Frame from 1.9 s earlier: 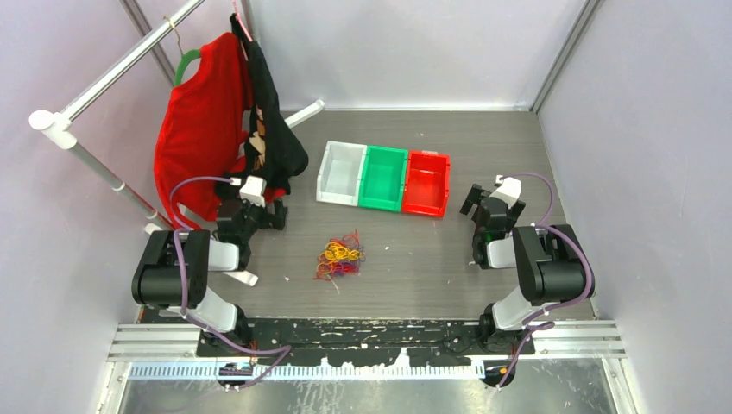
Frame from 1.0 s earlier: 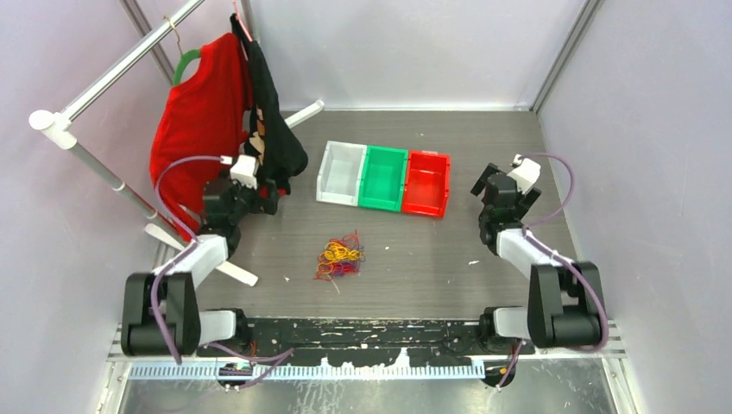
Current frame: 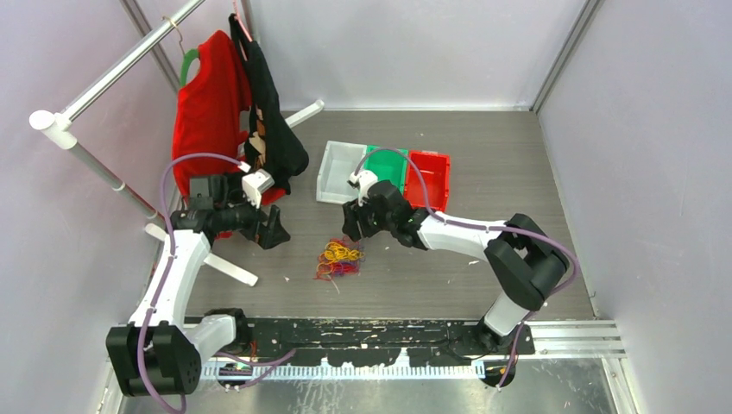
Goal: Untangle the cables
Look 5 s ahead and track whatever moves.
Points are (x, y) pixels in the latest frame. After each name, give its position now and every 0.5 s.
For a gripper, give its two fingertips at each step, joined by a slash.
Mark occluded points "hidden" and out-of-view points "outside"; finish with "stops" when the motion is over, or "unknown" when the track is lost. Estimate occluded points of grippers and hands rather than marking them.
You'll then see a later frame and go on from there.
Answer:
red cable: (337, 254) (337, 254) (337, 254) (338, 253) (339, 250) (328, 237) (314, 235) (306, 231) (299, 223) (295, 219) (288, 202)
red cable: (342, 263) (342, 263) (342, 263) (342, 263) (342, 263) (339, 252) (325, 257) (315, 259) (312, 253) (308, 258) (307, 263)
purple cable: (344, 262) (344, 262) (344, 262) (344, 262) (344, 262) (341, 252) (328, 262) (317, 265) (313, 258) (309, 262) (309, 266)
yellow cable: (339, 254) (339, 254) (339, 254) (339, 254) (339, 254) (339, 259) (323, 266) (313, 263) (312, 254) (308, 259) (310, 265)
robot's left gripper: (268, 219)/(290, 236) (269, 215)/(290, 232) (270, 213)/(291, 229) (271, 215)/(292, 232) (273, 213)/(294, 230) (281, 218)/(300, 240) (289, 224)/(306, 248) (290, 218)/(307, 242) (306, 228)/(310, 233) (309, 224)/(310, 224) (310, 208)/(311, 208)
robot's right gripper: (344, 229)/(360, 219) (347, 233)/(356, 227) (352, 233)/(352, 233) (349, 238)/(363, 229) (354, 240)/(356, 239) (337, 222)/(338, 221) (315, 226)/(315, 226) (304, 221)/(305, 221) (300, 209)/(300, 209) (313, 226)/(321, 212) (310, 241)/(319, 221)

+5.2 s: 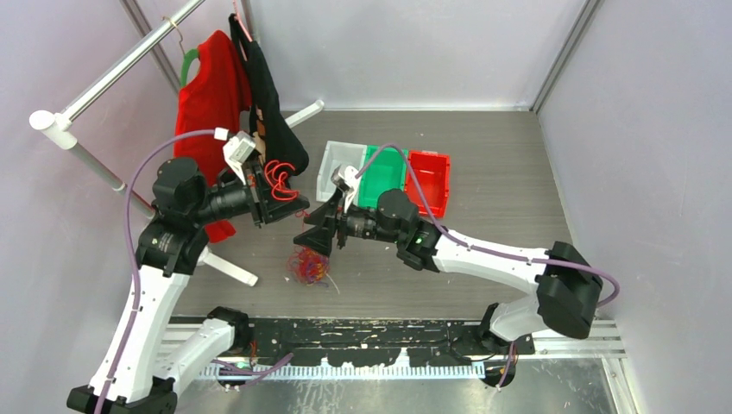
red cable: (284, 191) (269, 168) (242, 147) (214, 126) (174, 122) (214, 122) (196, 100) (154, 71) (184, 74) (265, 105) (315, 125)
red cable: (308, 264) (304, 256) (308, 243) (312, 229) (298, 257) (288, 285) (298, 267) (322, 250) (337, 249) stops
purple cable: (310, 266) (305, 257) (308, 245) (311, 232) (303, 259) (294, 282) (304, 271) (323, 256) (334, 253) stops
yellow cable: (312, 268) (320, 260) (315, 254) (309, 249) (313, 271) (307, 281) (317, 276) (327, 270) stops
robot's left gripper: (309, 200)/(309, 201) (299, 169)/(300, 170) (280, 137)/(281, 138) (256, 92)/(257, 94) (220, 69)/(221, 71) (261, 75)/(262, 77) (239, 51)/(240, 53) (214, 13)/(215, 15) outside/(201, 2) (300, 77)/(301, 78) (334, 110)/(334, 111)
robot's right gripper: (294, 237)/(304, 218) (287, 239)/(296, 225) (287, 240)/(296, 229) (302, 249)/(311, 240) (314, 251)/(328, 240) (295, 256)/(304, 229) (278, 249)/(292, 232) (318, 244)/(332, 231) (350, 250)/(369, 237) (343, 216)/(368, 199) (340, 201)/(365, 190)

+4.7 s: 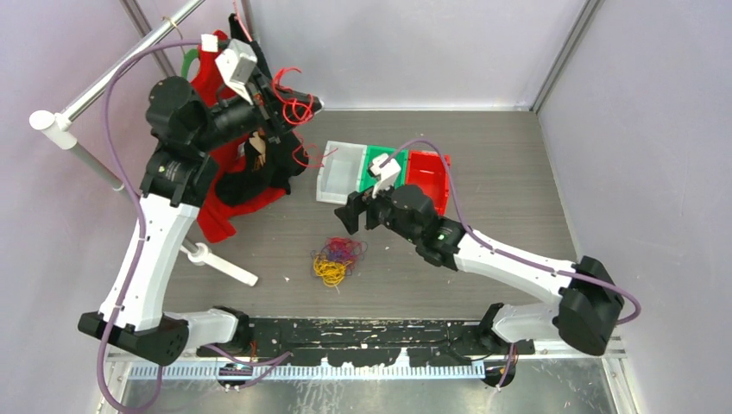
red cable: (300, 117) (330, 132) (337, 133) (338, 149) (339, 165) (340, 187) (340, 196) stops
robot's left gripper: (320, 100)/(320, 101) (343, 112)/(344, 113) (348, 115)/(349, 116) (353, 125)/(354, 126) (354, 141)/(354, 142) (332, 166)/(337, 172) (333, 188)/(336, 197) (334, 219)/(336, 223) (330, 219)/(333, 224) (334, 220)/(335, 220) (338, 184)/(339, 185)
robot's right gripper: (337, 209)/(362, 195) (357, 188)/(384, 182) (379, 191)/(406, 189) (386, 192)/(413, 191) (392, 190)/(419, 190) (393, 191)/(420, 191) (394, 195)/(421, 195) (394, 198)/(421, 198) (395, 200)/(420, 200) (393, 197)/(415, 198) (393, 198)/(414, 199)

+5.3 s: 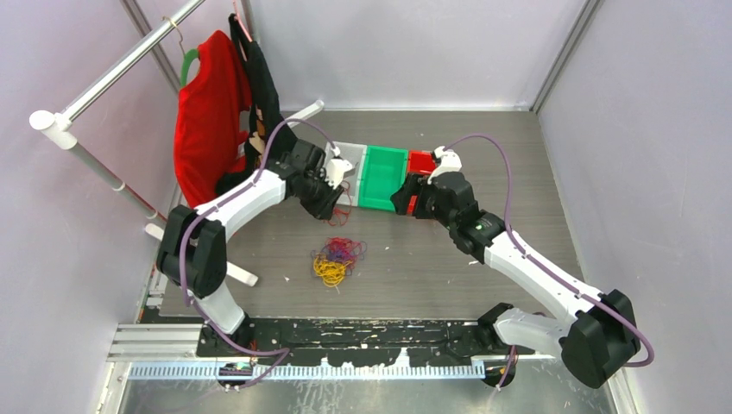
red cable: (340, 197) (340, 197) (341, 194) (341, 186) (339, 175) (340, 179) stops
robot's left gripper: (324, 210)/(330, 216) (321, 212)/(327, 216) (328, 216)/(330, 216) (336, 173)/(337, 174) (335, 149)/(336, 150) (343, 161)/(345, 164) (338, 151)/(350, 164) (325, 196)/(334, 211) (323, 234)/(328, 245) (336, 239)/(339, 245) (333, 227)/(334, 228)
robot's right gripper: (393, 197)/(417, 198) (392, 198)/(415, 199) (391, 199)/(412, 199) (392, 198)/(411, 199) (394, 197)/(413, 197) (396, 199)/(415, 200) (396, 199)/(418, 199) (378, 217)/(401, 212) (356, 242)/(376, 234) (371, 239)/(393, 234) (371, 238)/(391, 233)

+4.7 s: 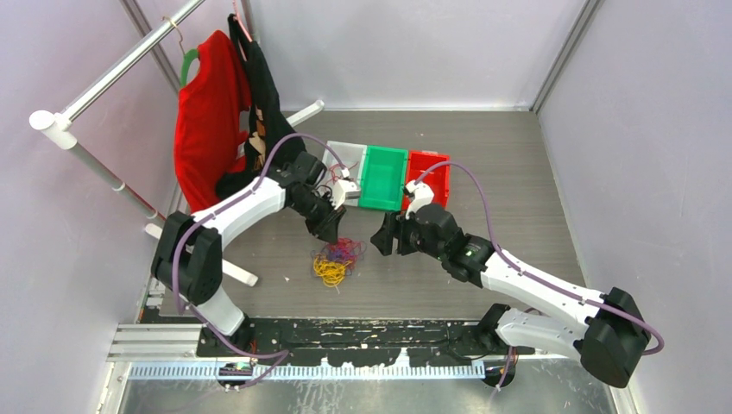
red cable: (341, 249) (338, 238) (334, 239) (331, 243) (330, 242) (328, 239) (345, 239) (356, 227) (345, 229) (339, 229) (337, 222)
yellow cable: (329, 271) (333, 264) (344, 267) (343, 276) (342, 282) (342, 287) (334, 281) (347, 278) (340, 282) (341, 283) (343, 274)
robot's left gripper: (336, 240)/(337, 242) (331, 229)/(332, 230) (327, 225)/(328, 226) (327, 230)/(327, 231) (332, 229)/(333, 230) (337, 217)/(337, 218) (345, 189)/(345, 190) (339, 162)/(340, 164) (338, 188)/(339, 189) stops
robot's right gripper: (372, 239)/(394, 233) (366, 236)/(388, 231) (347, 226)/(365, 214) (338, 237)/(353, 221) (325, 223)/(343, 206) (312, 225)/(329, 209) (344, 241)/(362, 228) (359, 243)/(380, 231) (364, 214)/(386, 191) (336, 226)/(348, 209) (332, 214)/(345, 200)

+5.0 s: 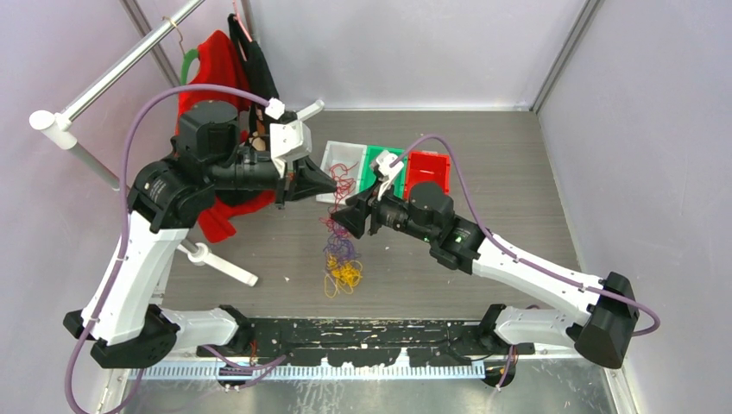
red cable: (337, 222) (332, 229) (340, 227) (332, 187) (328, 178) (332, 182) (338, 171) (317, 180) (316, 175) stops
purple cable: (340, 247) (335, 249) (338, 264) (335, 248) (331, 243) (331, 245) (338, 244) (344, 240) (337, 240) stops
yellow cable: (343, 274) (342, 271) (339, 272) (340, 270) (340, 266) (341, 264) (345, 257) (347, 262) (343, 260) stops
robot's left gripper: (338, 185)/(338, 187) (343, 179)/(343, 181) (342, 151)/(342, 152) (312, 69)/(313, 71) (304, 64)/(305, 66) (312, 69)/(313, 71) (298, 50)/(299, 52) outside (261, 18)/(263, 20) (269, 34)/(270, 36) (265, 42)/(267, 44)
robot's right gripper: (332, 214)/(345, 200) (319, 216)/(334, 200) (335, 236)/(349, 224) (352, 248)/(366, 238) (349, 221)/(373, 200) (306, 197)/(323, 177) (342, 236)/(356, 224) (372, 254)/(385, 247) (358, 226)/(380, 210) (334, 217)/(350, 202) (323, 209)/(333, 200)

